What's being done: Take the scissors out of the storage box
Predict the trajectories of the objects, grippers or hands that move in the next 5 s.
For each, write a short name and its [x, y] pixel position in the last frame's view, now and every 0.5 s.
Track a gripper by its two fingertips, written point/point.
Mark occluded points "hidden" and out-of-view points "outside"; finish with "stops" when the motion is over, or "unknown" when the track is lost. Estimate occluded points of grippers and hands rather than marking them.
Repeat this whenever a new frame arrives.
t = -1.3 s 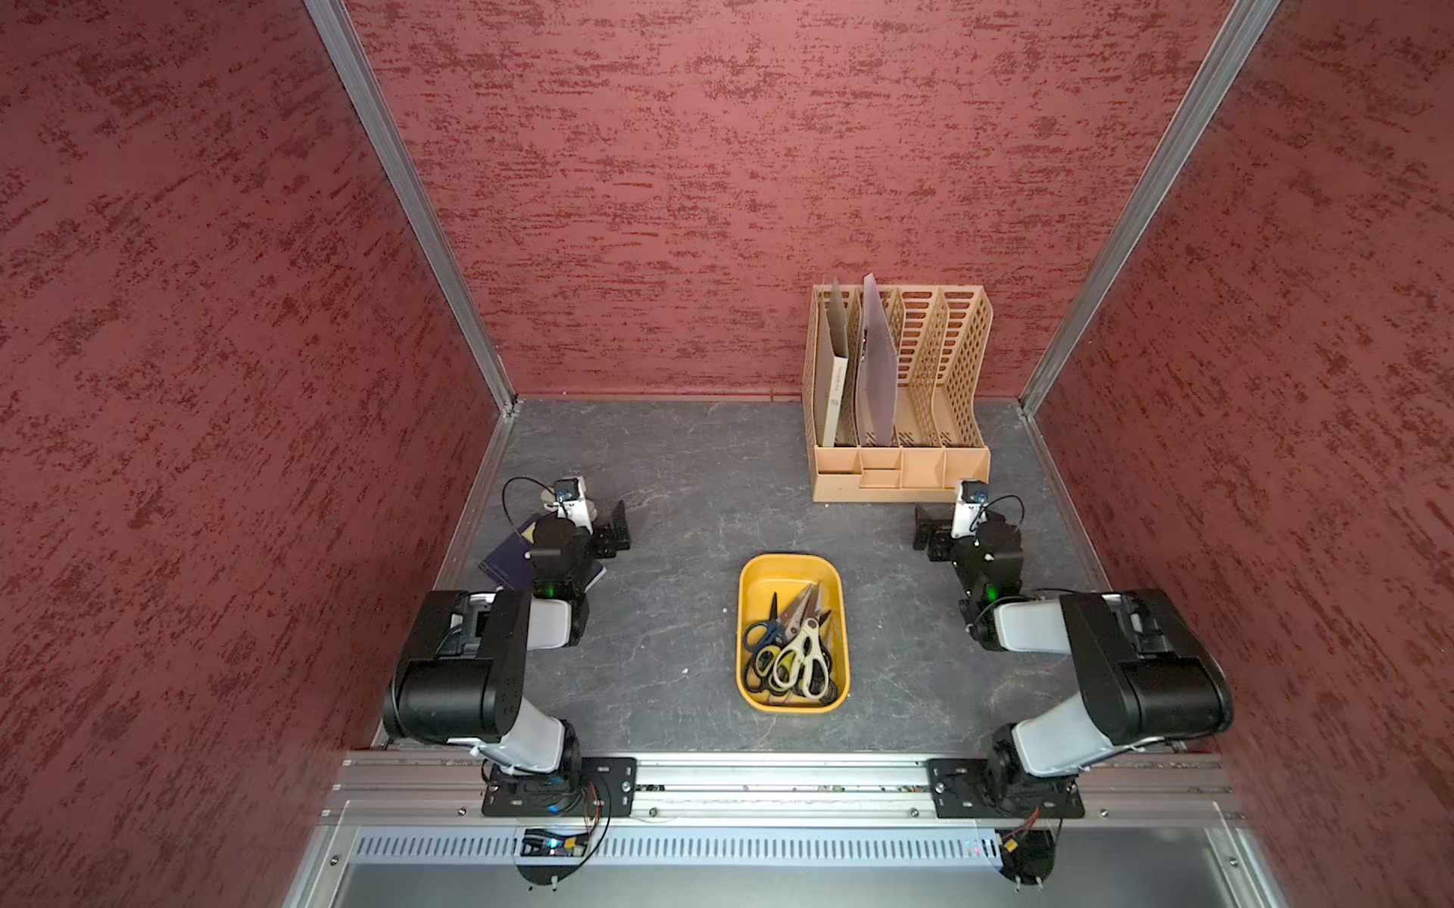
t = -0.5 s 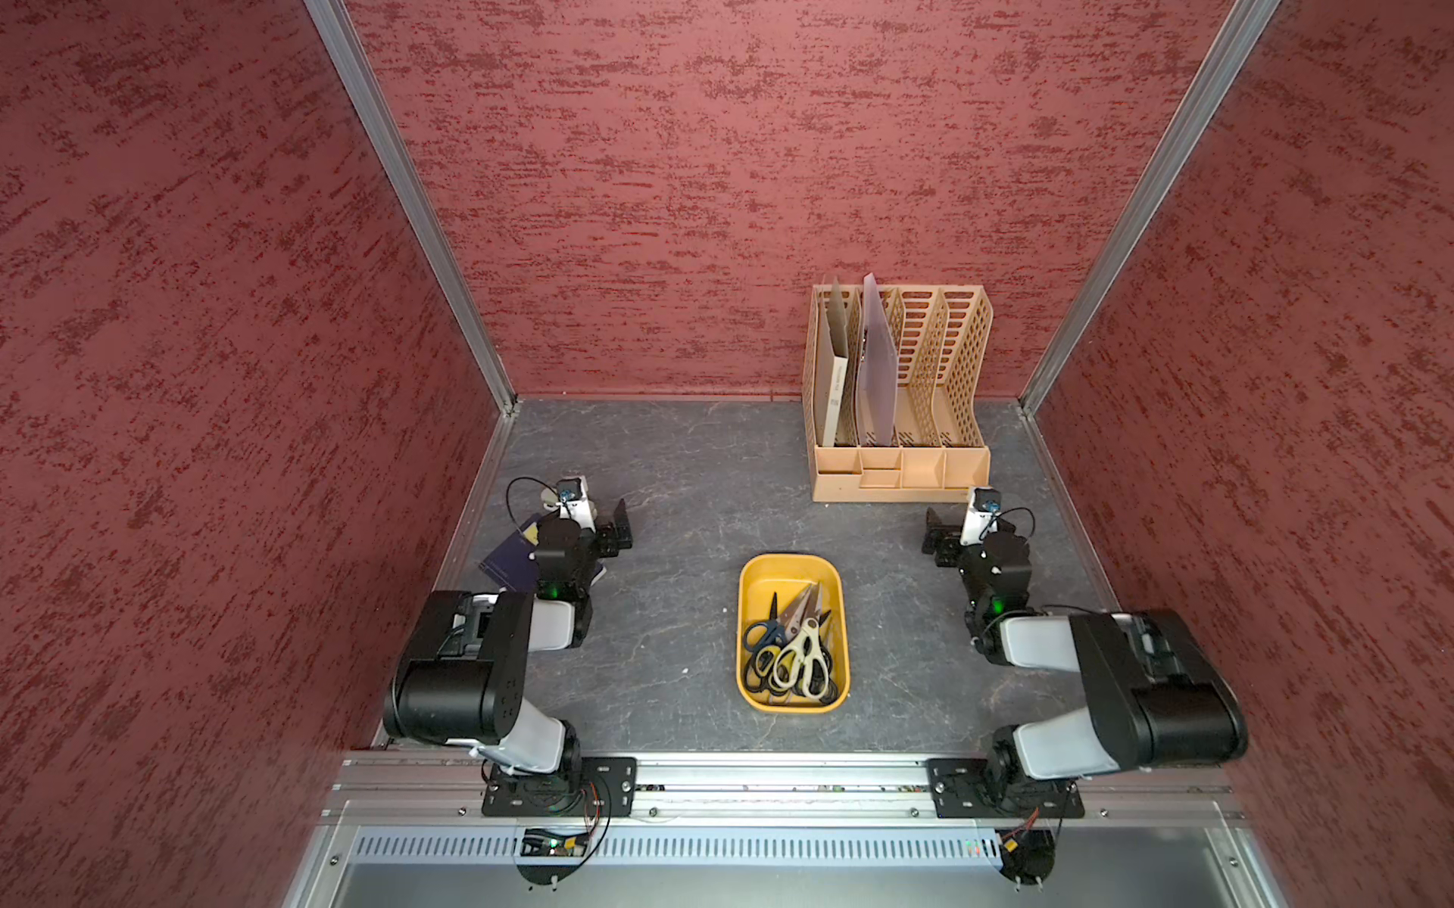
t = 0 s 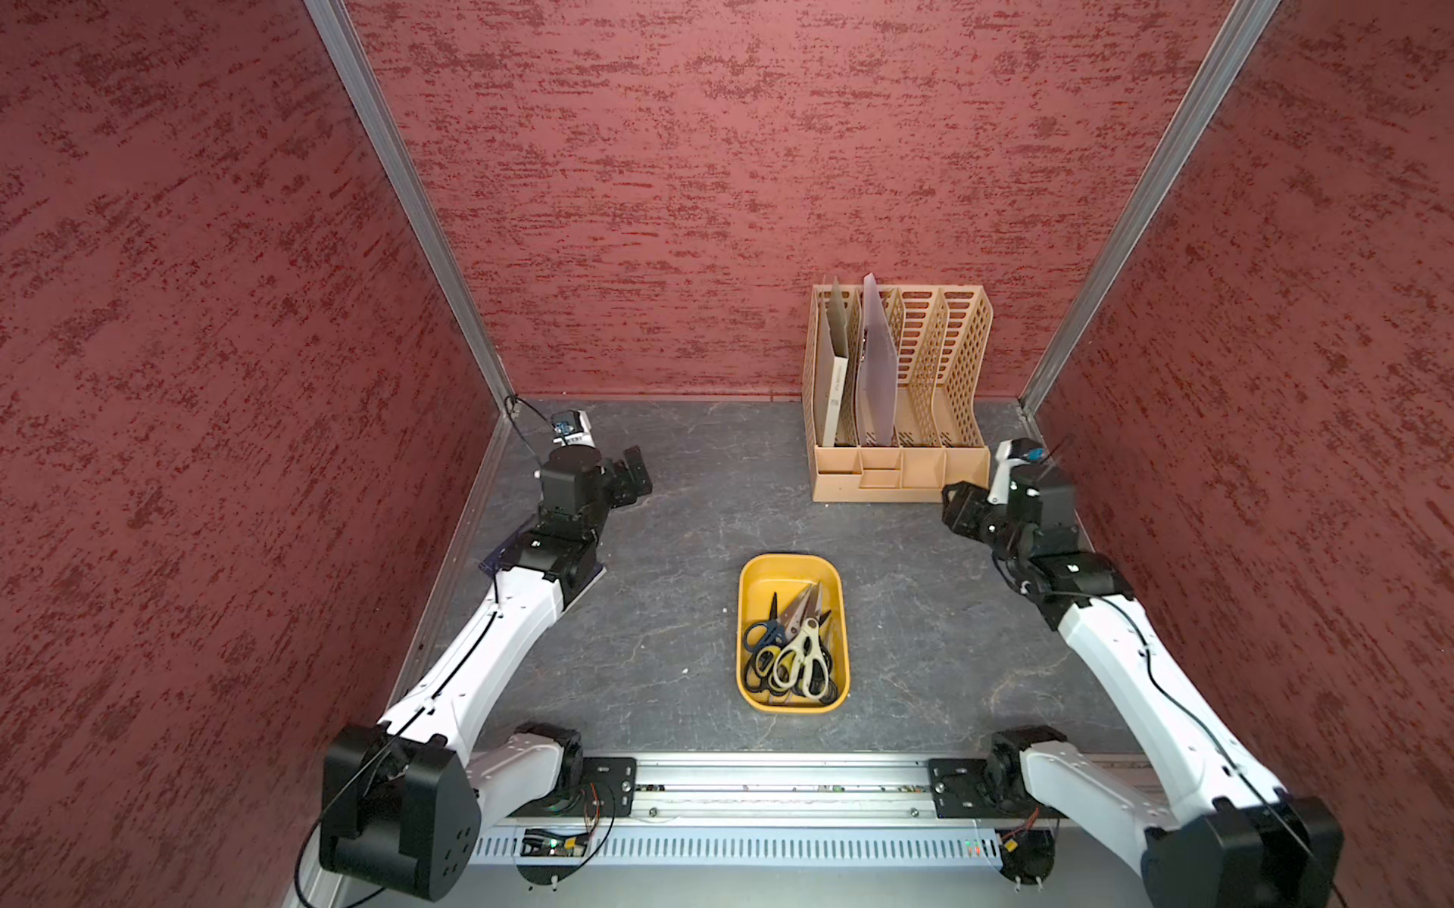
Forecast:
yellow storage box: [793, 633] [793, 633] [793, 633] [793, 633] [793, 633] [808, 624] [836, 605] [847, 597] stops
cream-handled scissors: [802, 656] [802, 656] [802, 656] [802, 656] [802, 656] [820, 645] [848, 626] [859, 617] stops
black and yellow scissors: [788, 651] [788, 651] [788, 651] [788, 651] [788, 651] [805, 641] [832, 621] [843, 613] stops
black-handled scissors: [809, 649] [809, 649] [809, 649] [809, 649] [809, 649] [825, 638] [852, 619] [863, 611] stops
blue-handled scissors: [768, 627] [768, 627] [768, 627] [768, 627] [768, 627] [783, 618] [809, 599] [820, 590] stops
large black scissors: [768, 665] [768, 665] [768, 665] [768, 665] [768, 665] [786, 654] [814, 632] [825, 622] stops
robot's left gripper: [580, 465]/[637, 451] [640, 597]/[699, 577] [642, 599]/[700, 584] [639, 604]/[696, 592] [642, 616]/[698, 602] [646, 614]/[701, 597] [655, 608]/[710, 591] [665, 602]/[719, 585] [676, 601]/[728, 583] [670, 600]/[723, 581] [663, 599]/[714, 579]
robot's right gripper: [942, 490]/[972, 500] [866, 622]/[889, 627] [824, 637]/[843, 638] [820, 611]/[835, 611] [829, 620]/[848, 619] [839, 622]/[841, 622] [889, 589]/[892, 589] [877, 574]/[901, 579] [853, 629]/[878, 636] [845, 625]/[868, 632] [848, 623]/[866, 629]

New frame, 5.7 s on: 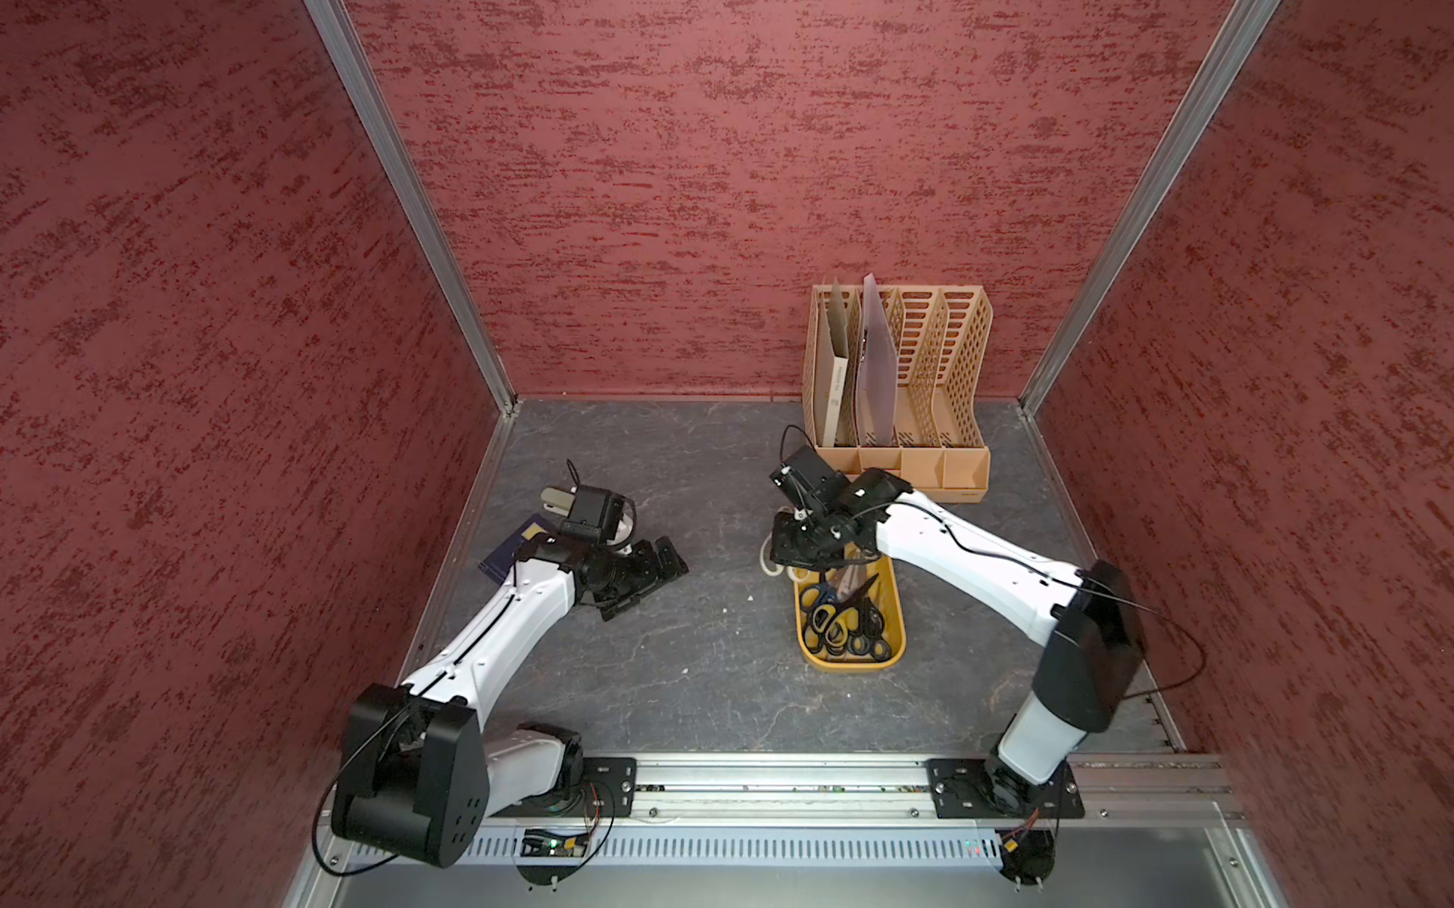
cream-handled scissors: [788, 545] [742, 489] [765, 472] [761, 470] stops
robot's left gripper: [640, 598]/[686, 570] [632, 590]/[678, 559] [635, 583]/[679, 550] [636, 578]/[680, 544] [636, 577]/[679, 543] [640, 575]/[684, 542] [674, 588]/[721, 563] [674, 602]/[721, 578] [662, 614]/[711, 589] stops
robot's right gripper: [776, 554]/[794, 558] [732, 487]/[748, 488] [758, 485]/[773, 487] [755, 481]/[769, 483] [754, 476]/[772, 479] [754, 470]/[772, 474] [829, 535]/[851, 541] [846, 612]/[867, 622] [822, 616]/[841, 627] [819, 620]/[831, 627] [832, 621]/[839, 626]

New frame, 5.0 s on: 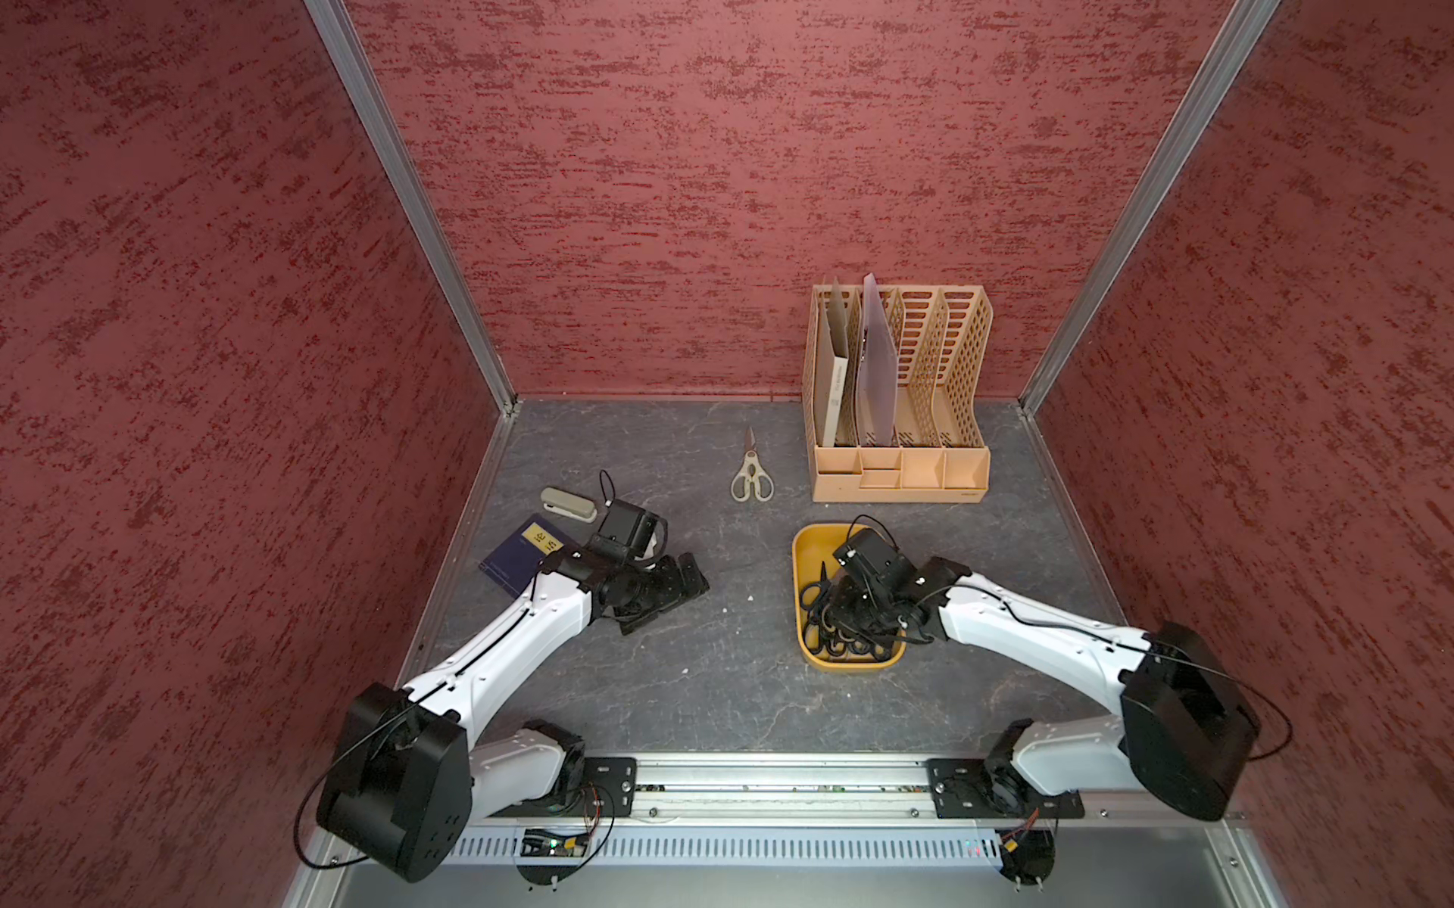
black and yellow scissors: [843, 613] [822, 583] [745, 570] [748, 579] stops
robot's left gripper: [658, 613]/[707, 587] [649, 618]/[695, 588] [637, 623]/[682, 592] [628, 628]/[674, 596] [626, 629]/[671, 597] [626, 629]/[671, 597] [641, 622]/[686, 590] stops
robot's right gripper: [832, 621]/[839, 626] [803, 589]/[812, 592] [735, 578]/[743, 578] [740, 594]/[748, 594] [746, 598]/[758, 597] [743, 592]/[762, 591] [790, 581]/[816, 582] [819, 603]/[843, 610] [817, 603]/[832, 610] stops

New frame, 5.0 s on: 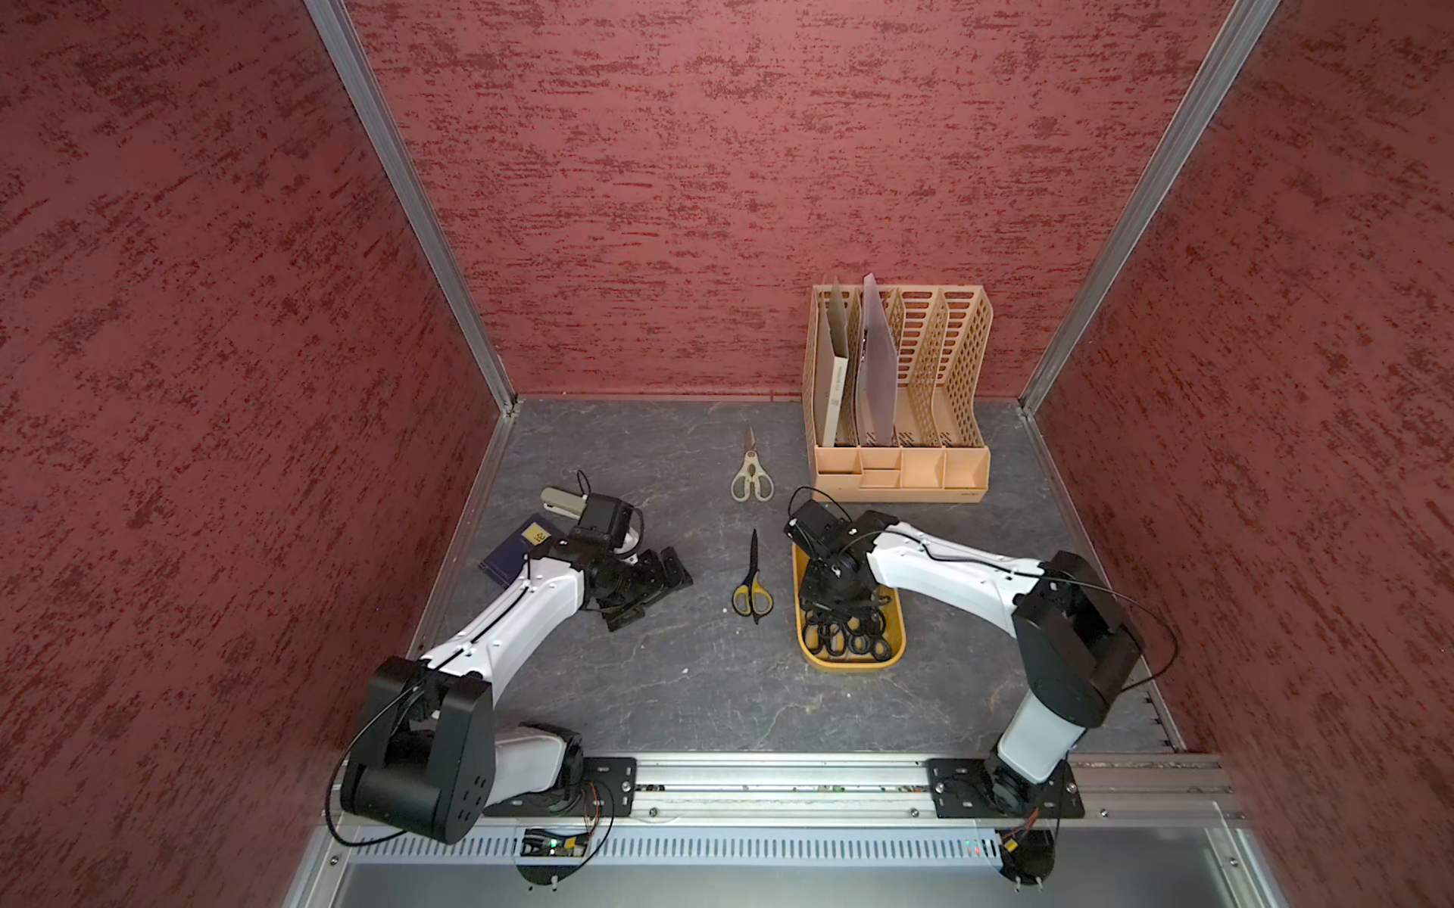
robot's left gripper: [646, 612]/[691, 582] [644, 613]/[690, 583] [644, 616]/[689, 585] [644, 617]/[689, 586] [643, 617]/[688, 586] [643, 617]/[688, 586] [642, 617]/[688, 586] [638, 612]/[680, 578] [639, 609]/[680, 574] [626, 608]/[665, 571] [621, 604]/[659, 566]
robot's right gripper: [818, 606]/[830, 610] [818, 607]/[828, 610] [823, 604]/[844, 615] [813, 607]/[835, 625] [809, 605]/[831, 625] [817, 610]/[830, 622] [822, 609]/[830, 616] [822, 602]/[830, 608] [797, 602]/[806, 606] [711, 560]/[720, 562] [701, 520]/[709, 521]

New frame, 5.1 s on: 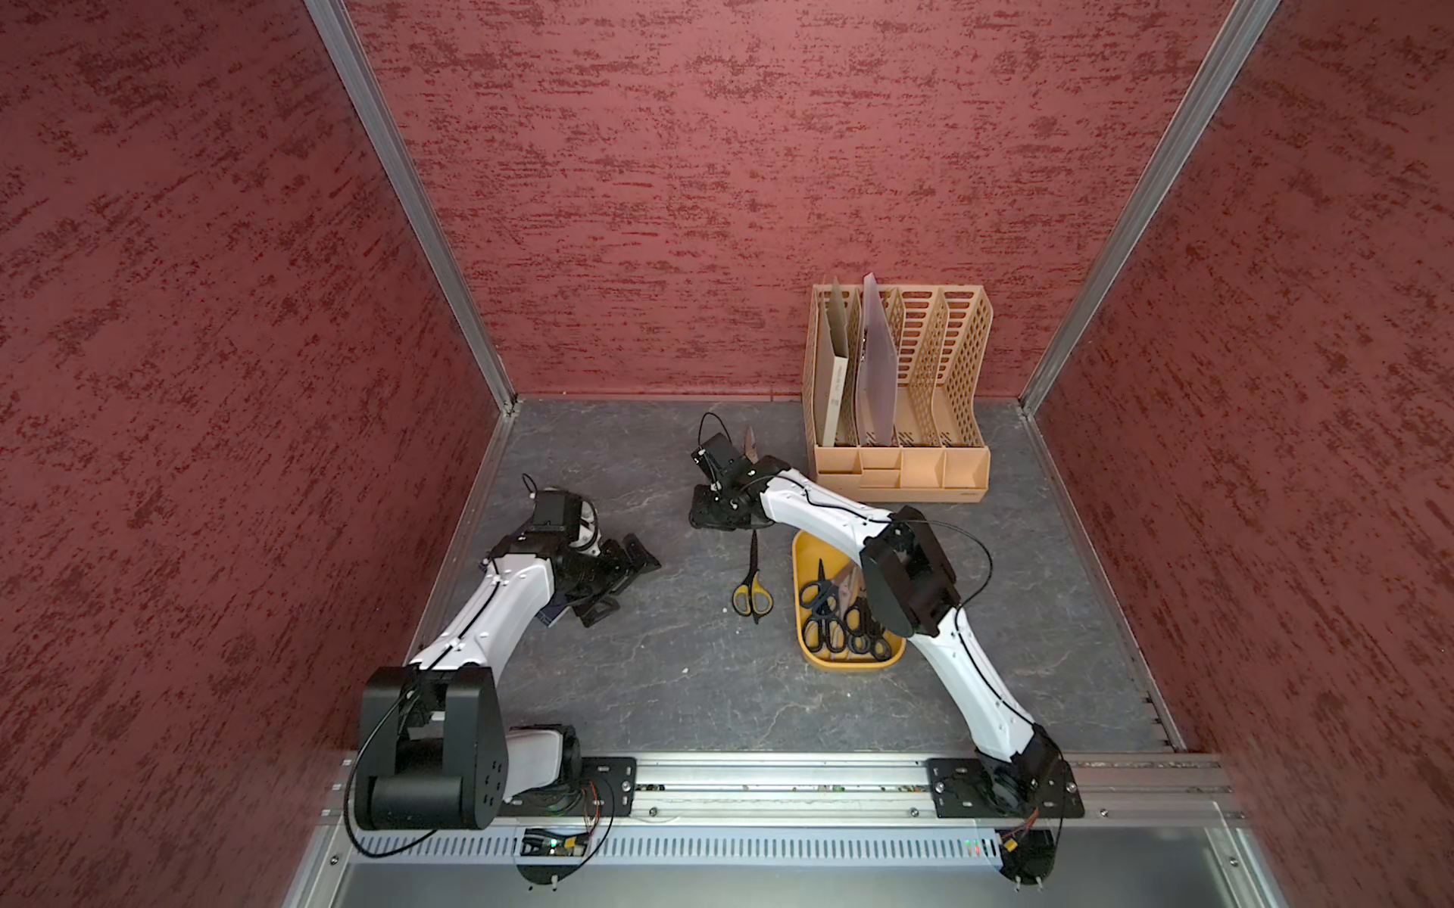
black-handled scissors: [863, 611] [863, 611] [863, 611] [863, 611] [863, 611] [863, 611] [863, 611] [863, 611] [863, 611] [853, 603] [822, 593]
robot's left gripper: [620, 605]/[659, 566] [618, 611]/[656, 571] [617, 610]/[655, 569] [631, 594]/[672, 557] [669, 600]/[715, 574] [683, 612]/[732, 590] [666, 614]/[715, 588] [649, 614]/[696, 584] [640, 615]/[686, 584] [636, 612]/[680, 577] [635, 609]/[677, 573]
robot's right gripper: [702, 516]/[710, 517] [710, 497]/[717, 499] [710, 491]/[724, 495] [736, 480]/[752, 484] [825, 568]/[842, 573] [853, 601]/[872, 605] [855, 620]/[872, 621] [855, 618]/[865, 618] [855, 615]/[865, 616] [858, 606]/[867, 607] [812, 592]/[822, 593]

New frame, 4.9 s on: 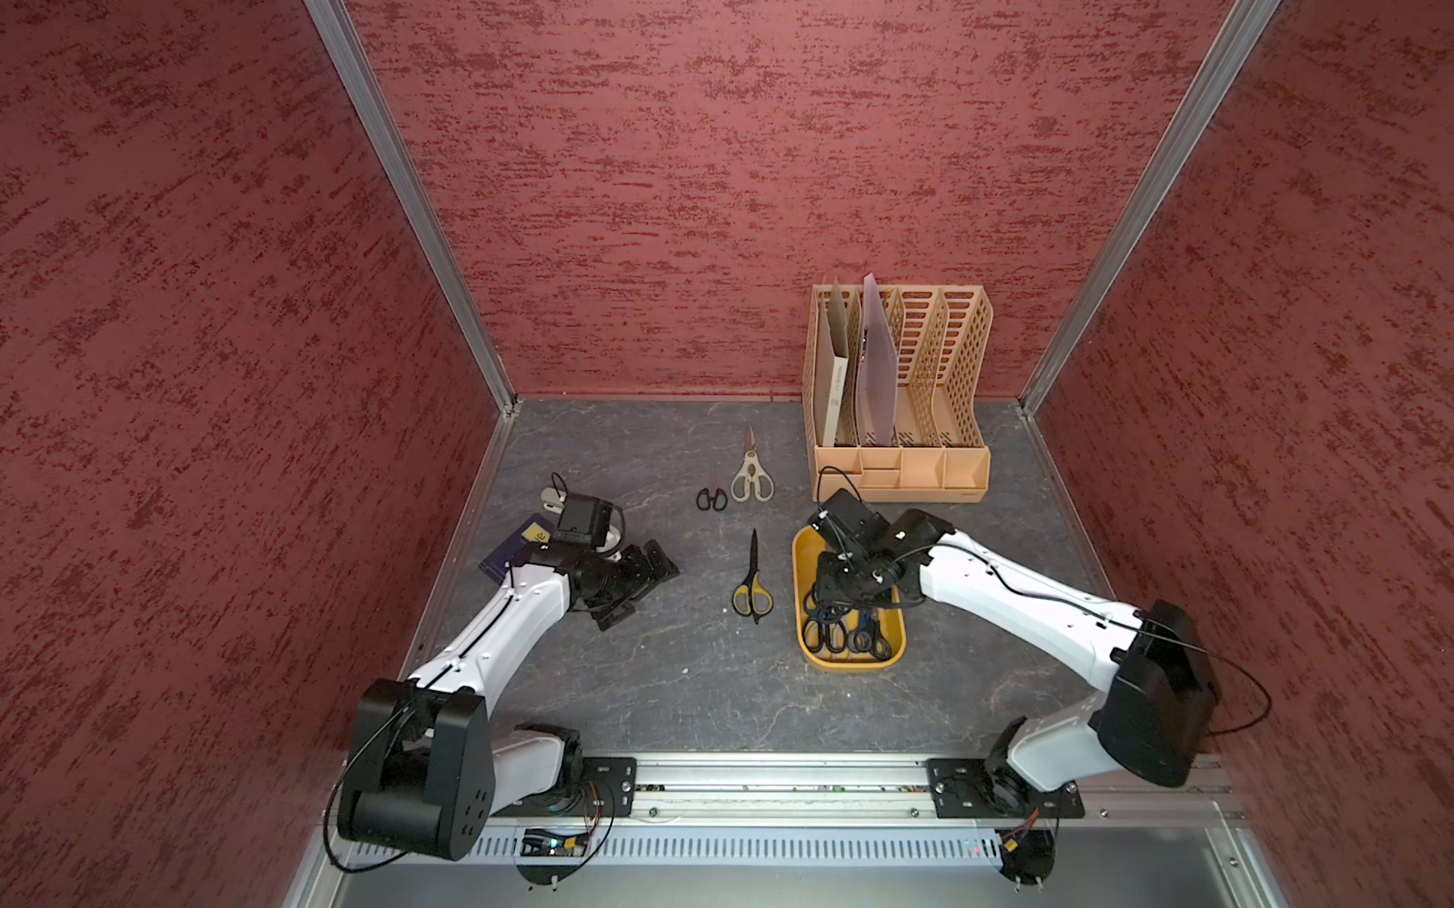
black-handled scissors: [838, 592] [735, 598] [703, 599] stops
blue-handled scissors: [822, 595] [822, 595] hidden hidden hidden [822, 595] [822, 595] [822, 595] [825, 596] [831, 599] [850, 606]
robot's left gripper: [635, 608]/[677, 573] [624, 607]/[663, 569] [611, 618]/[652, 580] [610, 622]/[651, 583] [610, 622]/[651, 583] [630, 605]/[674, 573] [691, 571]/[742, 554] [708, 567]/[761, 552] [707, 569]/[760, 553] [707, 578]/[760, 562] [740, 577]/[783, 565]
robot's right gripper: [827, 594]/[836, 596] [715, 600]/[725, 601] [697, 599]/[706, 599] [703, 605]/[712, 605] [700, 601]/[715, 601] [727, 560]/[744, 561] [826, 585]/[843, 588] [835, 596]/[850, 599] [835, 606]/[847, 608] [841, 614]/[846, 615] [850, 593]/[854, 594]

